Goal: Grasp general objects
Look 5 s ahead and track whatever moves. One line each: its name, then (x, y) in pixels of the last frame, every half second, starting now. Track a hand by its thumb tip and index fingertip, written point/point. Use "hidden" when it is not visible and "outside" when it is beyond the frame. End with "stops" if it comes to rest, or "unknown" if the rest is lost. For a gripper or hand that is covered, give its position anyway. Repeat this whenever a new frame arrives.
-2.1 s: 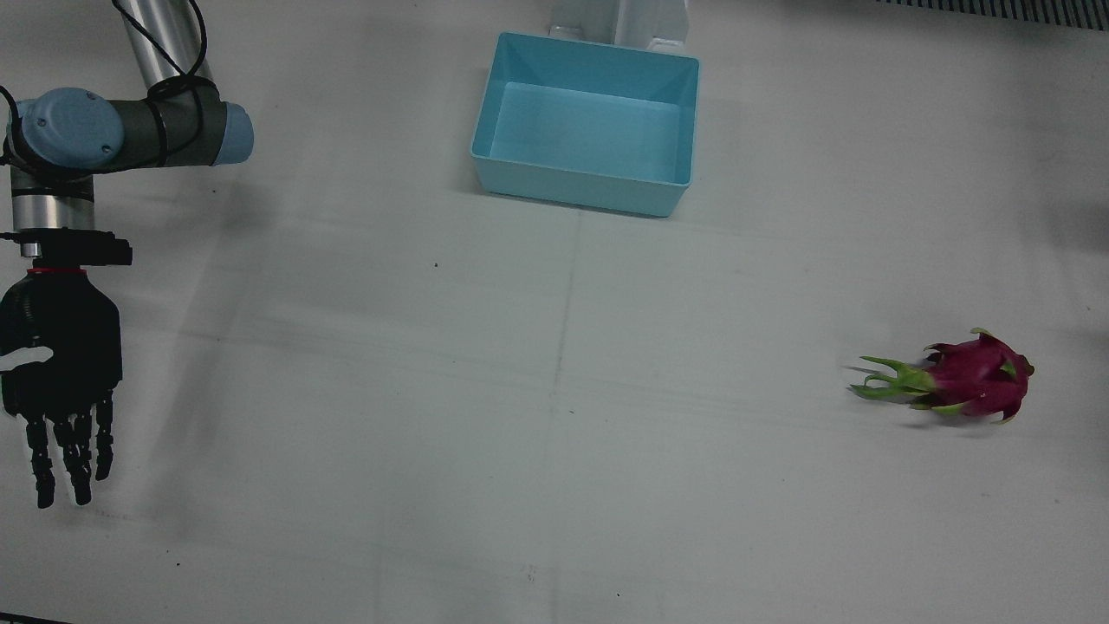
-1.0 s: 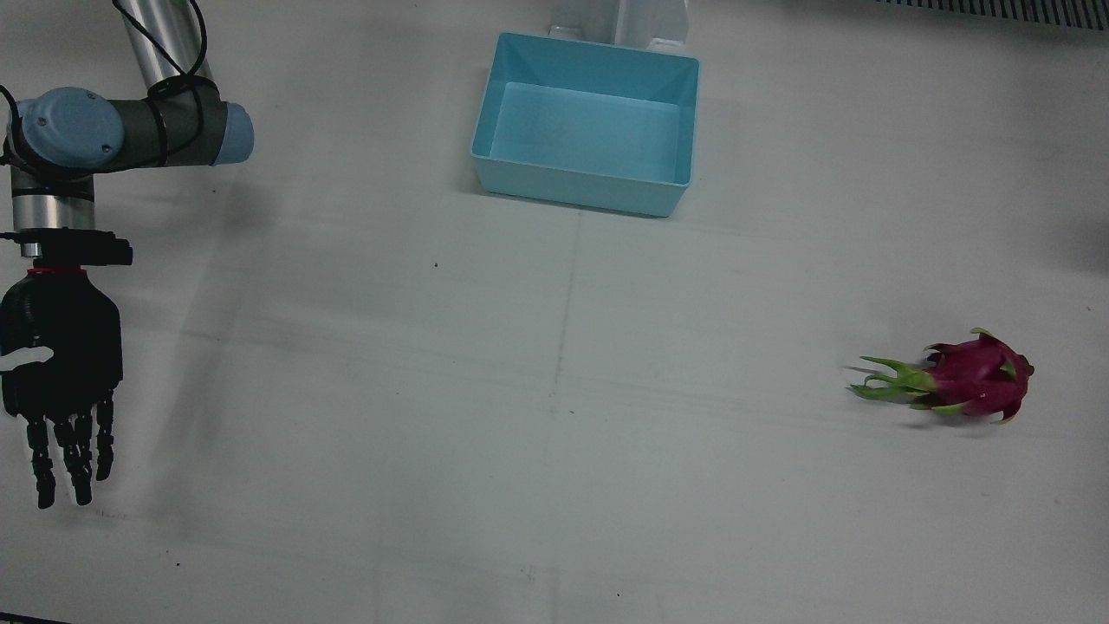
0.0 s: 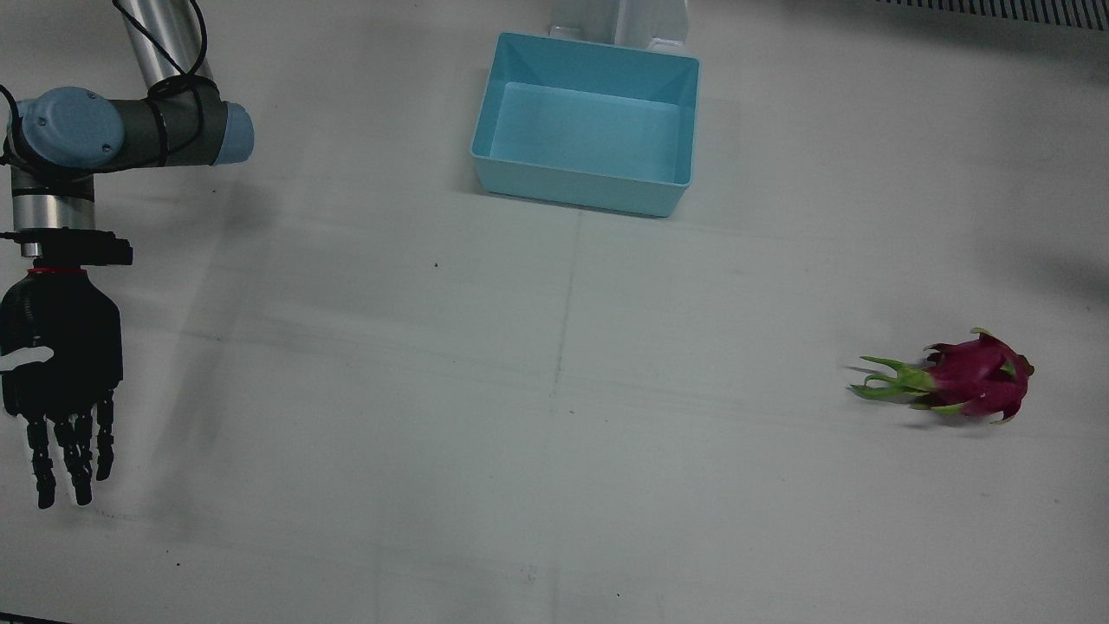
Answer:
right robot hand: outside outside outside (1085, 253)/(1107, 329) (1077, 266)/(1084, 340) (1069, 280)/(1058, 351) (1054, 272)/(1044, 360) (1039, 260)/(1035, 366) (1039, 277)/(1021, 368) (1036, 292)/(1006, 370) (1022, 300)/(992, 376)

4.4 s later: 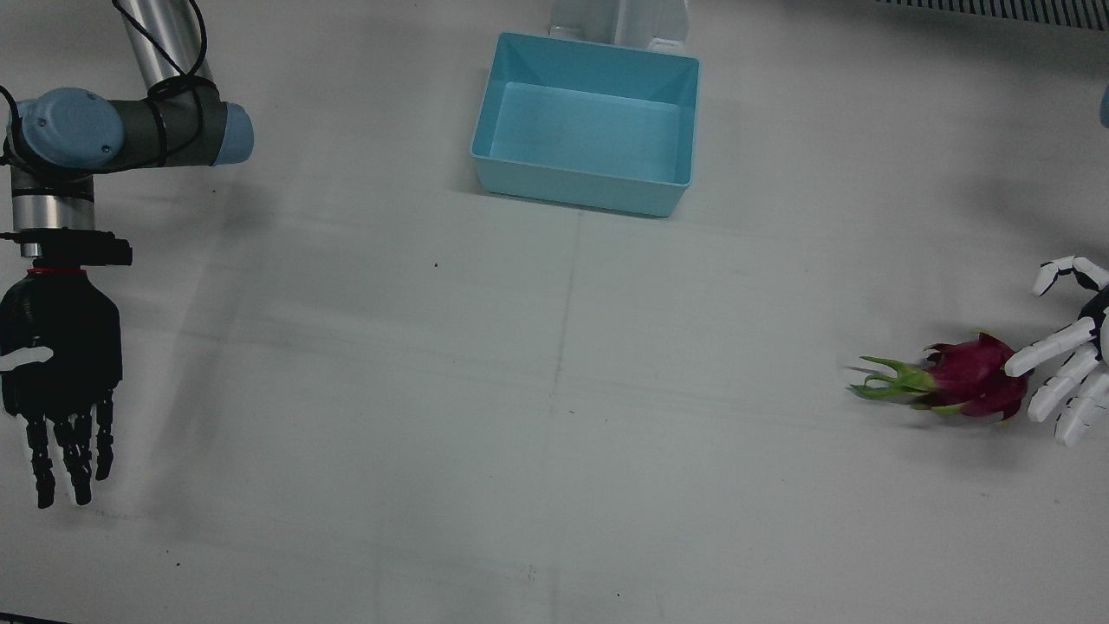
pink dragon fruit: (960, 378) (960, 378) (960, 378) (960, 378) (960, 378) (960, 378) (960, 378) (961, 377) (961, 376) (969, 372) (981, 365)
right robot hand: (1038, 291)/(1009, 369) (1024, 299)/(994, 375) (1011, 306)/(980, 382) (997, 313)/(966, 388) (991, 317)/(960, 391) (986, 320)/(954, 394) (983, 324)/(950, 395) (985, 326)/(949, 394) (987, 328)/(947, 394) (990, 328)/(956, 386) (994, 326)/(975, 373)

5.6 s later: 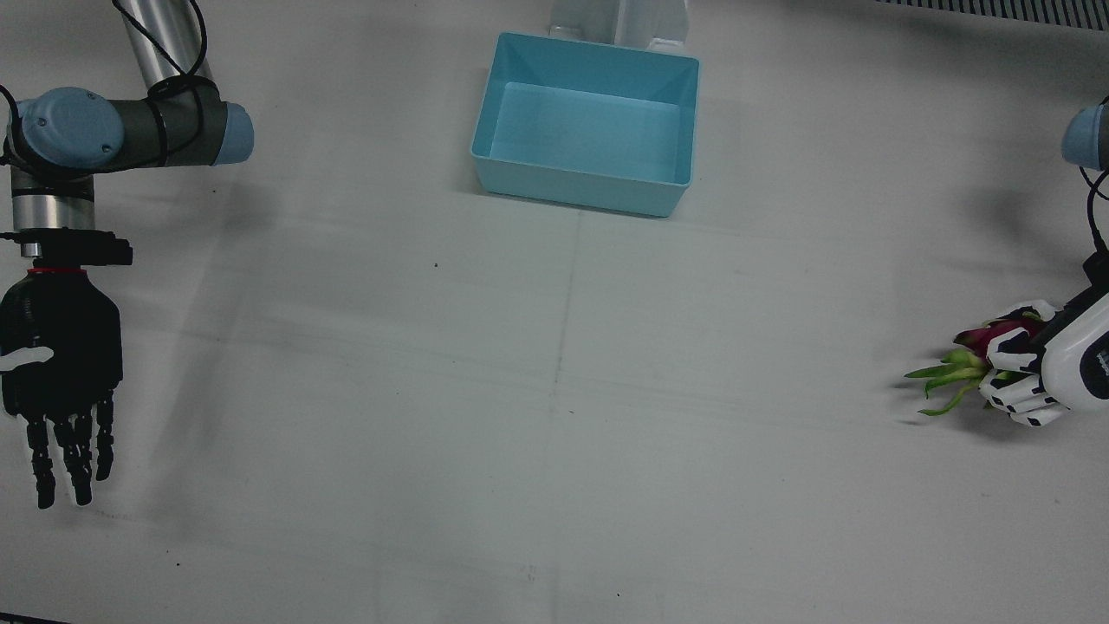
pink dragon fruit: (995, 357) (1004, 321) (1002, 269) (991, 204) (971, 145) (866, 135) (780, 114) (718, 77) (665, 44) (651, 30) (628, 53)
right robot hand: (998, 324)/(995, 359) (997, 286)/(1013, 328) (996, 232)/(1014, 279) (995, 166)/(1003, 218) (985, 105)/(982, 162) (888, 98)/(869, 150) (805, 80)/(778, 129) (743, 48)/(716, 95) (689, 20)/(663, 64) (677, 5)/(650, 48) (738, 81)/(720, 127)

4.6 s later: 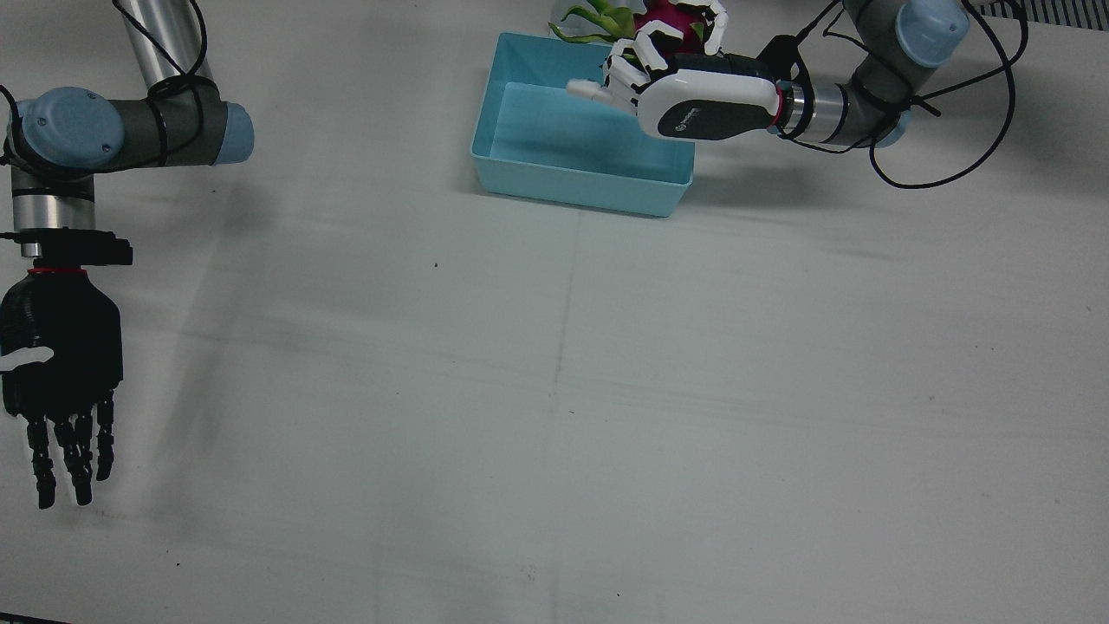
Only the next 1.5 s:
pink dragon fruit: (648, 26) (622, 63) (595, 99) (572, 132)
right robot hand: (674, 2)/(646, 43) (760, 108)/(744, 155) (846, 214)/(843, 267) (922, 307)/(929, 366)

